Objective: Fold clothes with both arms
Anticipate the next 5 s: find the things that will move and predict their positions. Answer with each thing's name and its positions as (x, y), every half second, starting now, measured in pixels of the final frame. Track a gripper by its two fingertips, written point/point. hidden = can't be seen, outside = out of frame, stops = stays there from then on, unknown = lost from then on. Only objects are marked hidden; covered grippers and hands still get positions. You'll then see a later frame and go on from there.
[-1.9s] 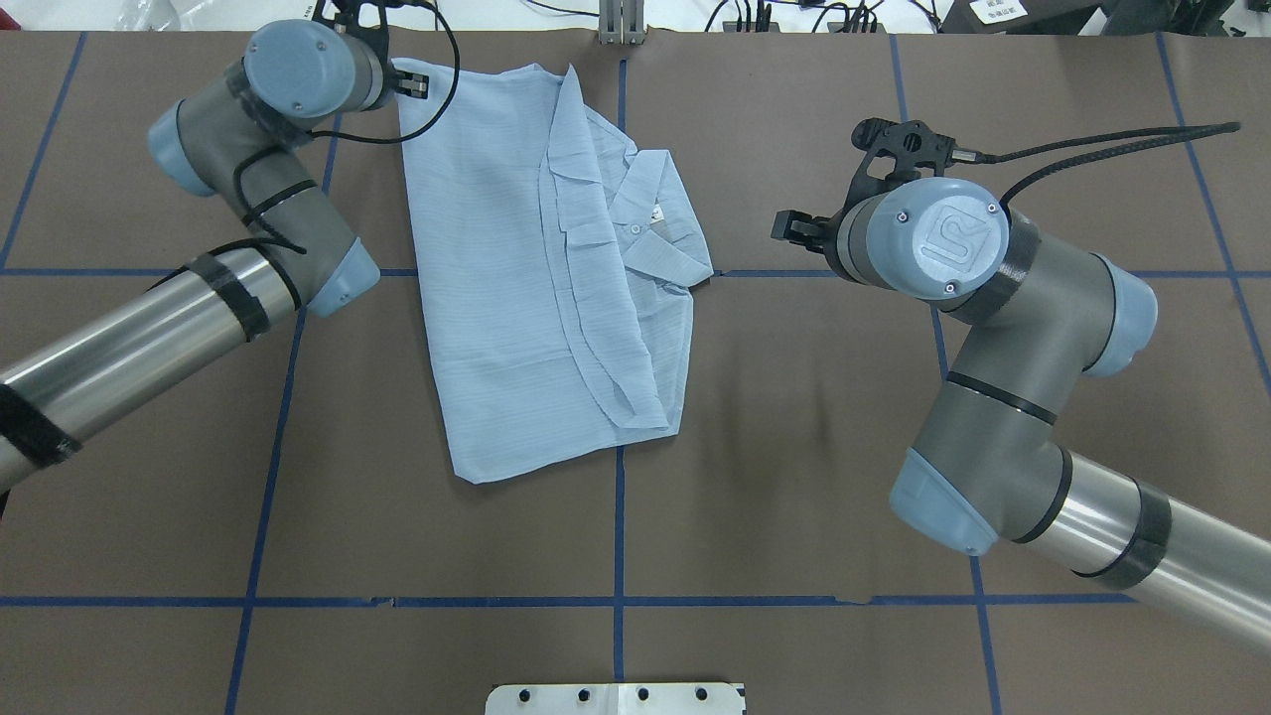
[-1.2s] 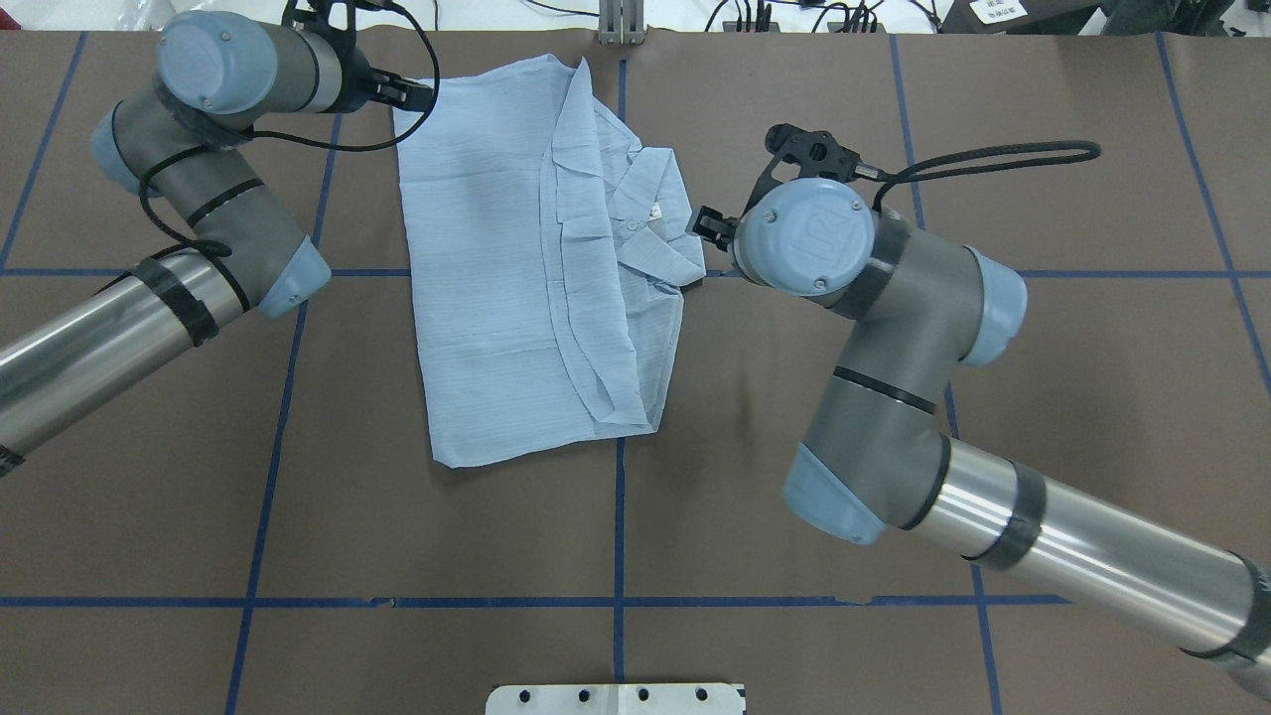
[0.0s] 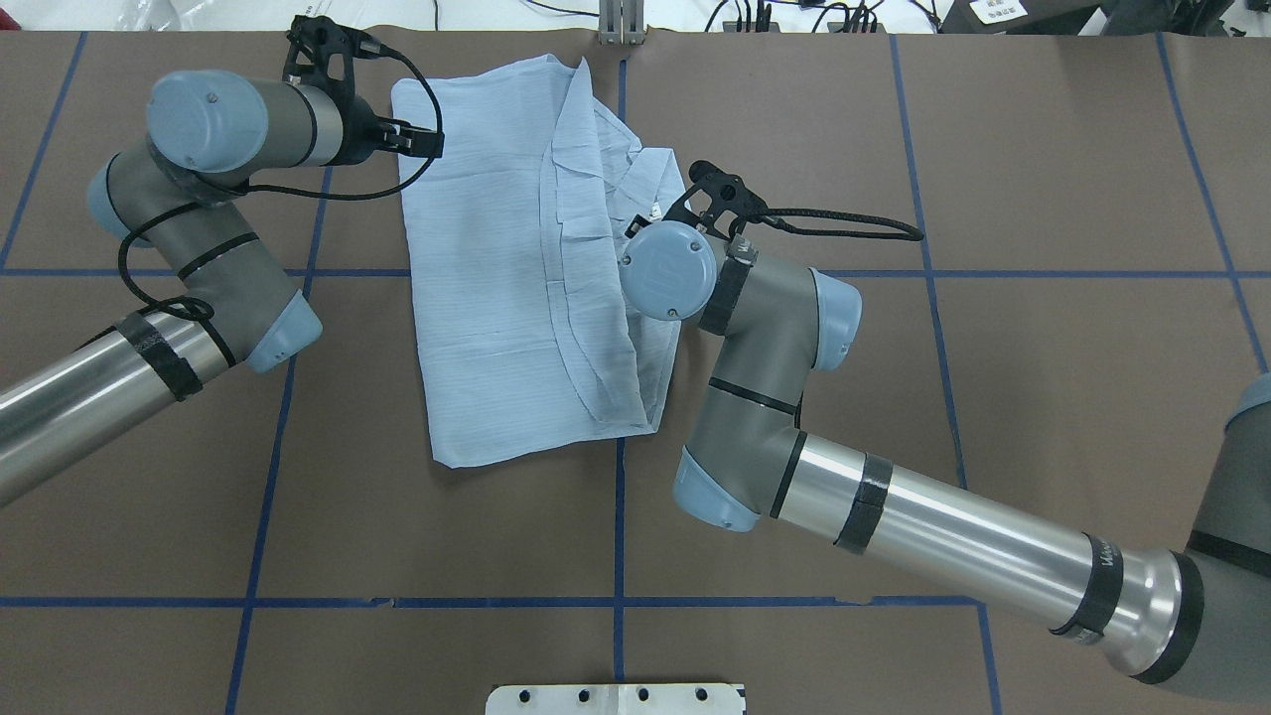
light blue shirt: (538, 264) (538, 264) (538, 264) (538, 264) (538, 264) (538, 264) (548, 267) (585, 279) (610, 286) stops
robot's left gripper: (378, 122)/(441, 141) (379, 124)/(442, 143) (376, 128)/(439, 146) (376, 128)/(439, 147) (376, 128)/(439, 146) (376, 128)/(439, 146) (384, 138)/(447, 155) (392, 145)/(454, 162) (392, 145)/(455, 162) (374, 159)/(434, 183) (352, 174)/(411, 201)
robot's right gripper: (669, 245)/(706, 271) (670, 255)/(707, 283) (664, 268)/(705, 298) (667, 268)/(703, 297) (666, 265)/(697, 291) (681, 273)/(684, 276) (707, 273)/(708, 273) (768, 296)/(768, 296) (729, 284)/(765, 301) (655, 280)/(731, 291) (597, 319)/(666, 307)

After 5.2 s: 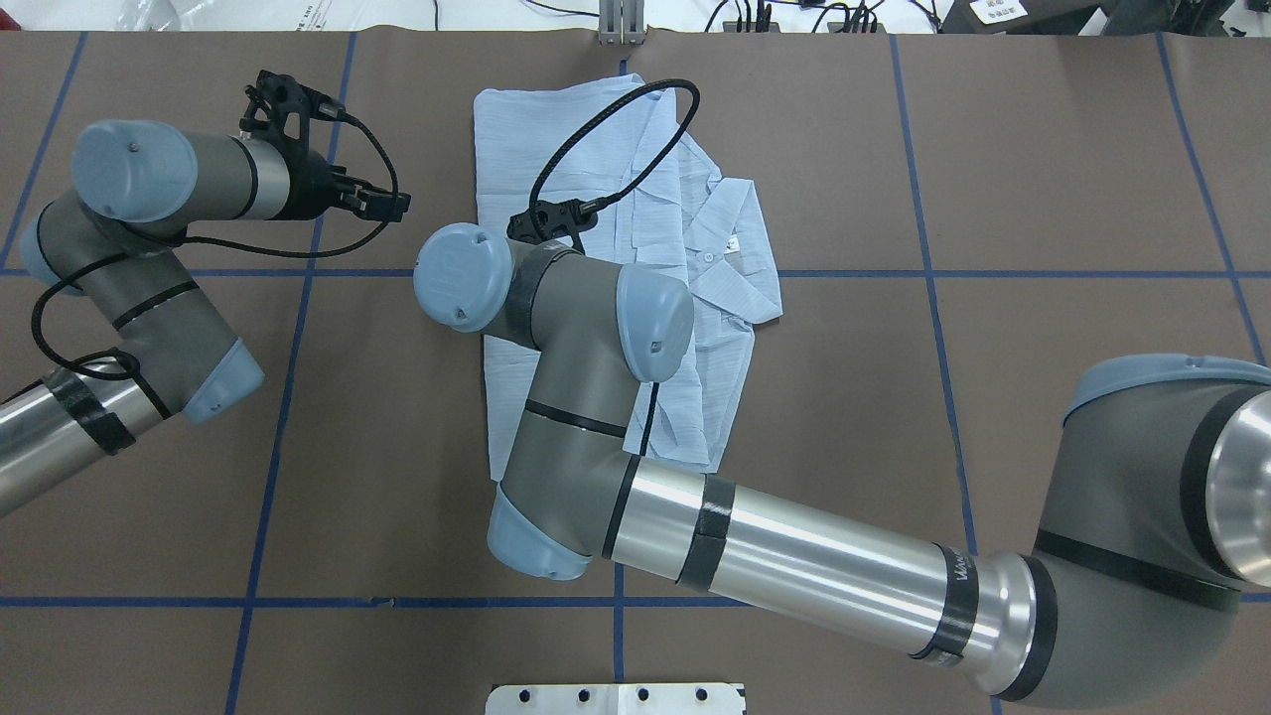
robot's right gripper: (587, 338)/(655, 323) (602, 364)/(666, 343) (618, 369)/(679, 345) (633, 369)/(694, 344) (655, 362)/(715, 335) (638, 339)/(702, 317) (613, 340)/(679, 324) (618, 353)/(683, 337) (633, 358)/(696, 340) (666, 352)/(729, 329) (767, 345)/(833, 317)

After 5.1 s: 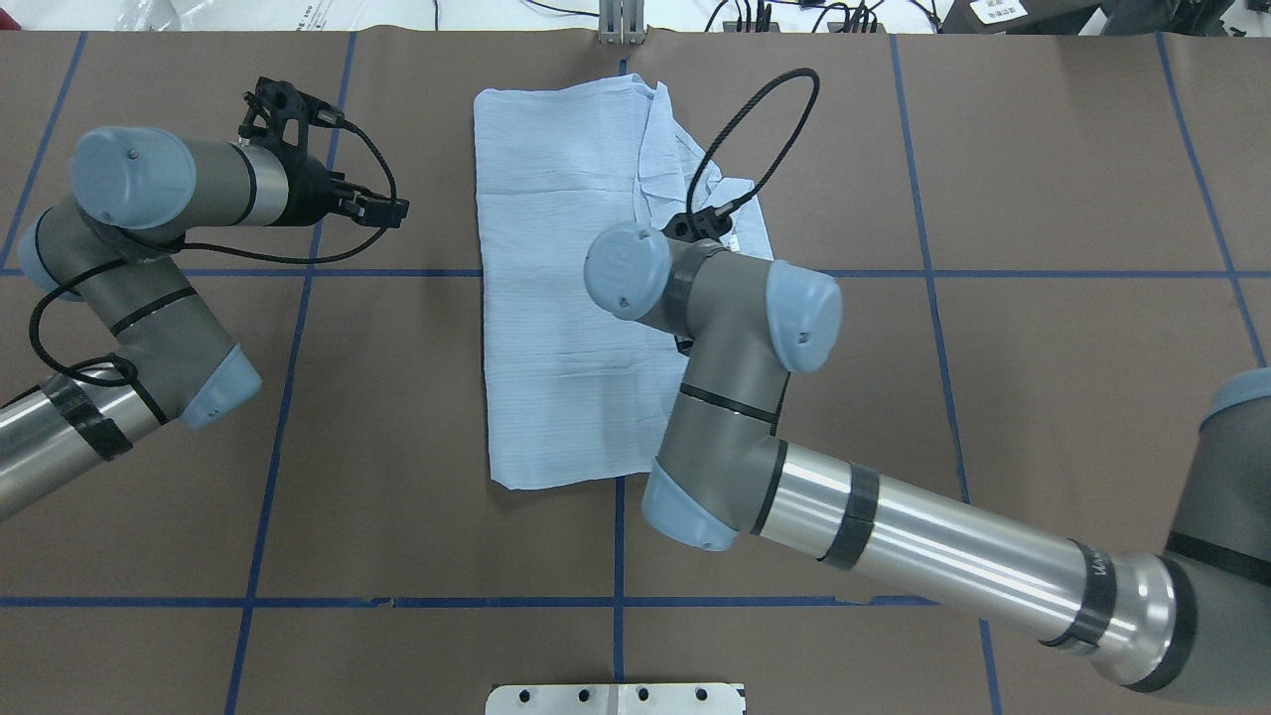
robot's left gripper: (347, 182)/(406, 208) (350, 181)/(409, 206) (401, 222)/(463, 232) (461, 385)/(531, 382) (472, 464)/(538, 458) (498, 466)/(526, 464) (496, 468)/(525, 466) (491, 470)/(520, 468) (489, 472)/(520, 469) (507, 470)/(511, 470) (518, 467)/(518, 467)
robot's right gripper: (779, 345)/(846, 317) (832, 334)/(906, 306) (775, 304)/(854, 288) (770, 303)/(851, 305) (767, 305)/(848, 309) (767, 305)/(848, 310) (767, 307)/(847, 311) (766, 307)/(847, 312) (766, 308)/(846, 313) (760, 314)/(840, 324) (717, 369)/(784, 410)

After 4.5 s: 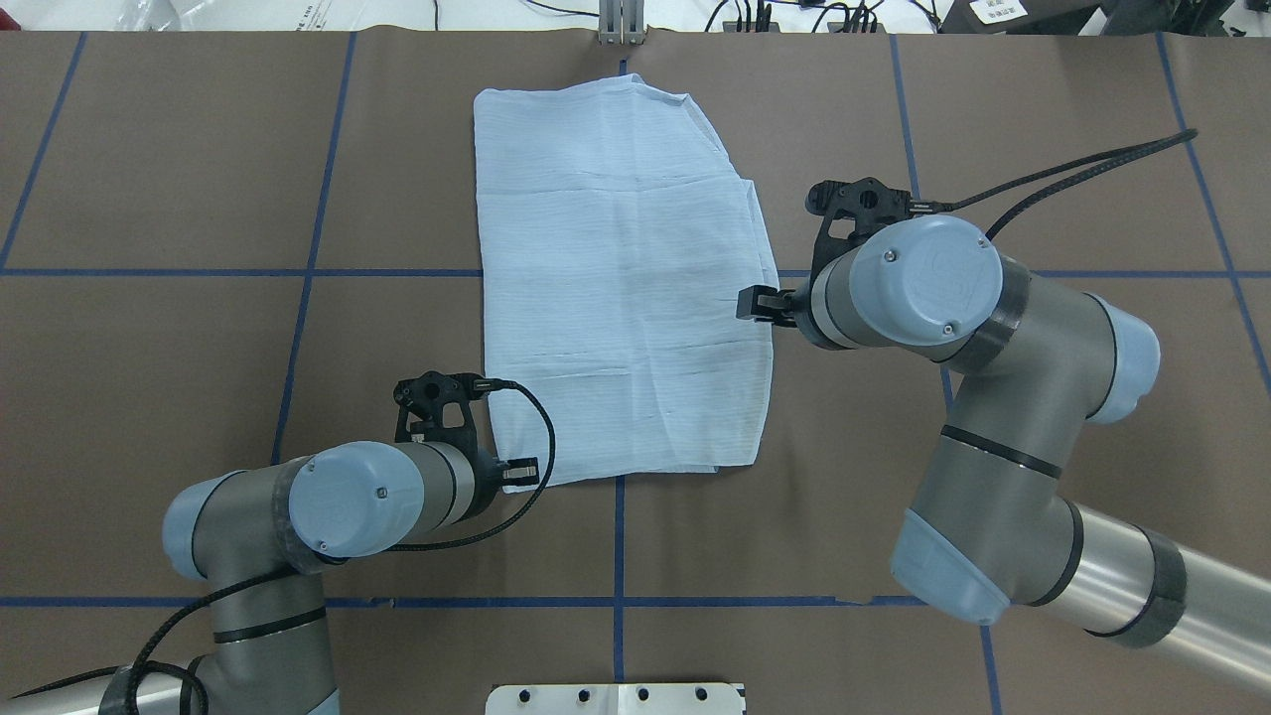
robot's left gripper: (508, 470)/(511, 470) (518, 467)/(518, 467) (520, 467)/(520, 467) (523, 466)/(523, 466) (523, 465)/(523, 465) (524, 465)/(524, 465) (524, 466)/(524, 466) (524, 466)/(524, 466) (524, 466)/(524, 466) (525, 466)/(525, 466) (550, 474)/(550, 474)
robot's right gripper: (760, 314)/(840, 324) (717, 370)/(783, 411) (679, 435)/(729, 485) (670, 438)/(714, 489) (668, 431)/(708, 478) (670, 426)/(701, 466) (667, 422)/(697, 460) (677, 433)/(685, 444) (679, 430)/(680, 432) (678, 426)/(679, 427) (685, 434)/(686, 436)

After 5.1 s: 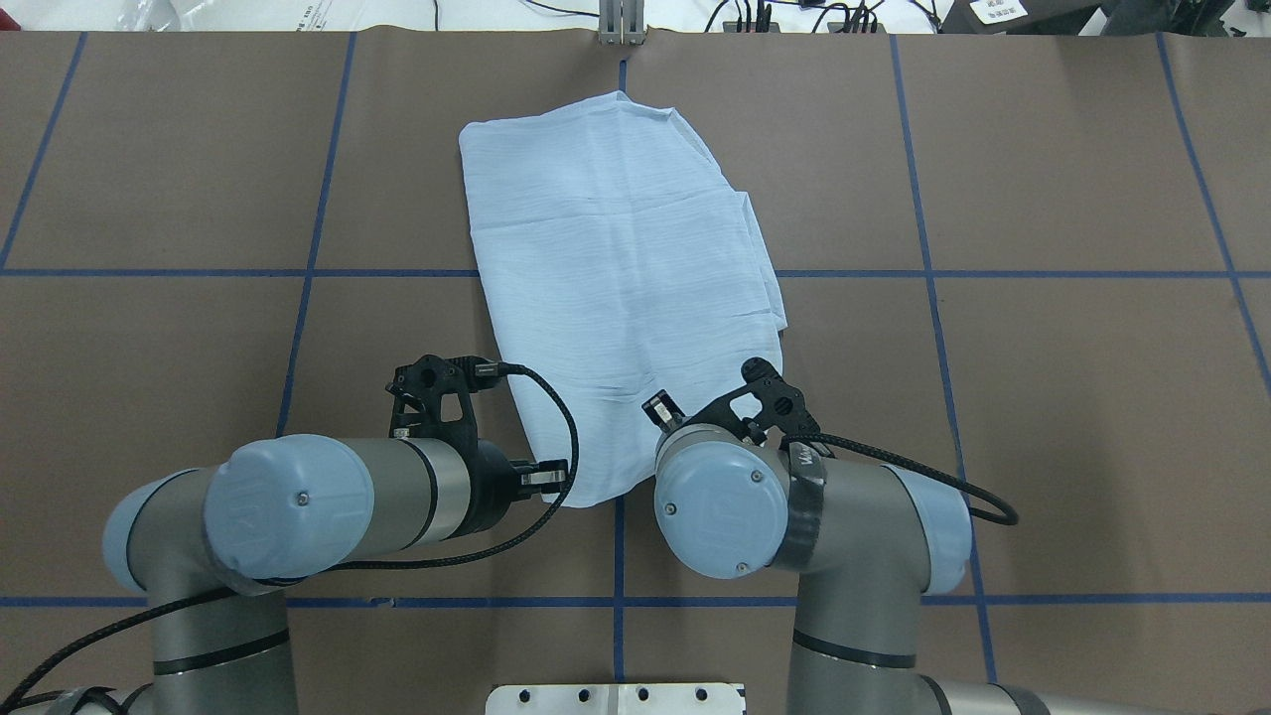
light blue shirt: (624, 296) (622, 325) (620, 354) (617, 349) (620, 334) (620, 323) (618, 314) stops
robot's left gripper: (551, 477)/(552, 477) (538, 522)/(538, 522) (522, 469)/(522, 469) (507, 312)/(507, 312) (503, 236)/(503, 236) (497, 225)/(497, 225) (490, 213)/(490, 213) (486, 200)/(499, 201) (419, 196)/(481, 208) (396, 199)/(463, 216) (389, 196)/(457, 214)
robot's right gripper: (687, 442)/(688, 444) (710, 530)/(712, 532) (699, 453)/(700, 454) (667, 324)/(668, 325) (633, 252)/(635, 253) (631, 230)/(632, 231) (641, 212)/(642, 213) (622, 182)/(655, 204) (597, 178)/(658, 217) (589, 228)/(650, 259) (618, 215)/(680, 234)

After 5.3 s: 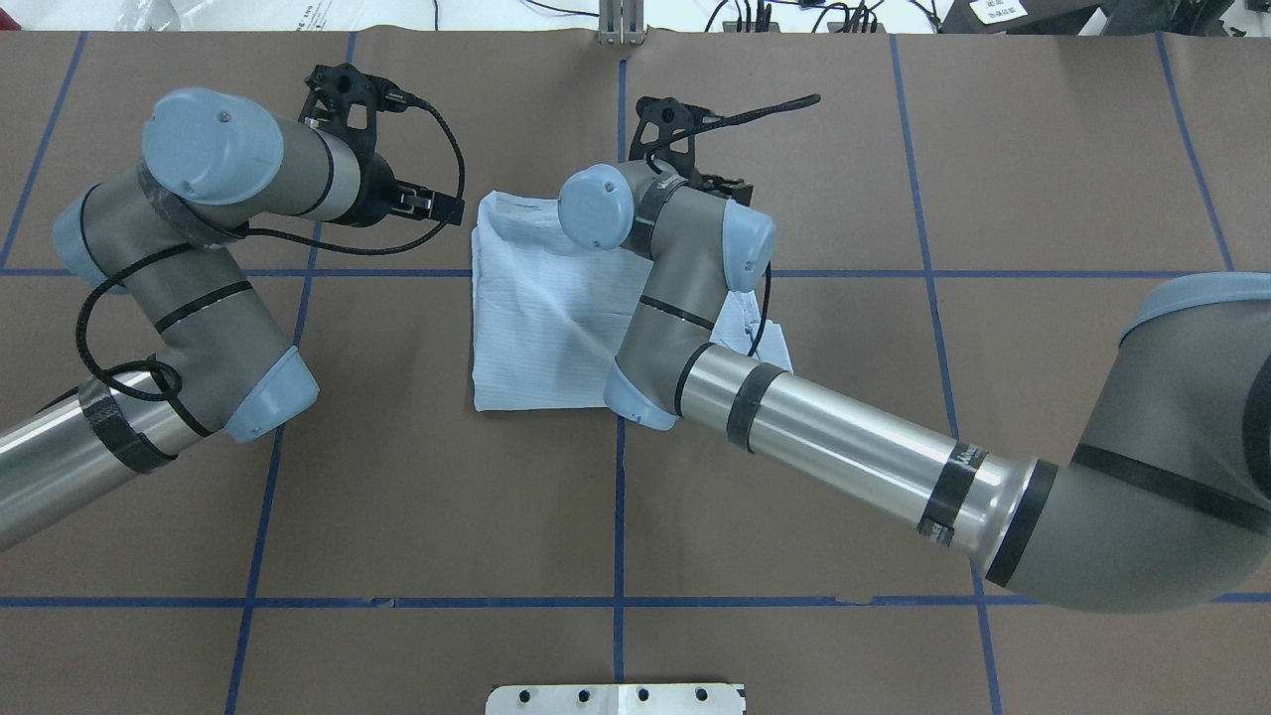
robot's left gripper: (388, 196)/(456, 213) (385, 197)/(454, 214) (340, 223)/(409, 242) (199, 259)/(272, 295) outside/(49, 283) outside outside outside outside outside outside
robot's right gripper: (679, 170)/(739, 184) (699, 106)/(765, 118) (813, 99)/(892, 97) (1087, 145)/(1171, 121) outside outside outside outside outside outside outside

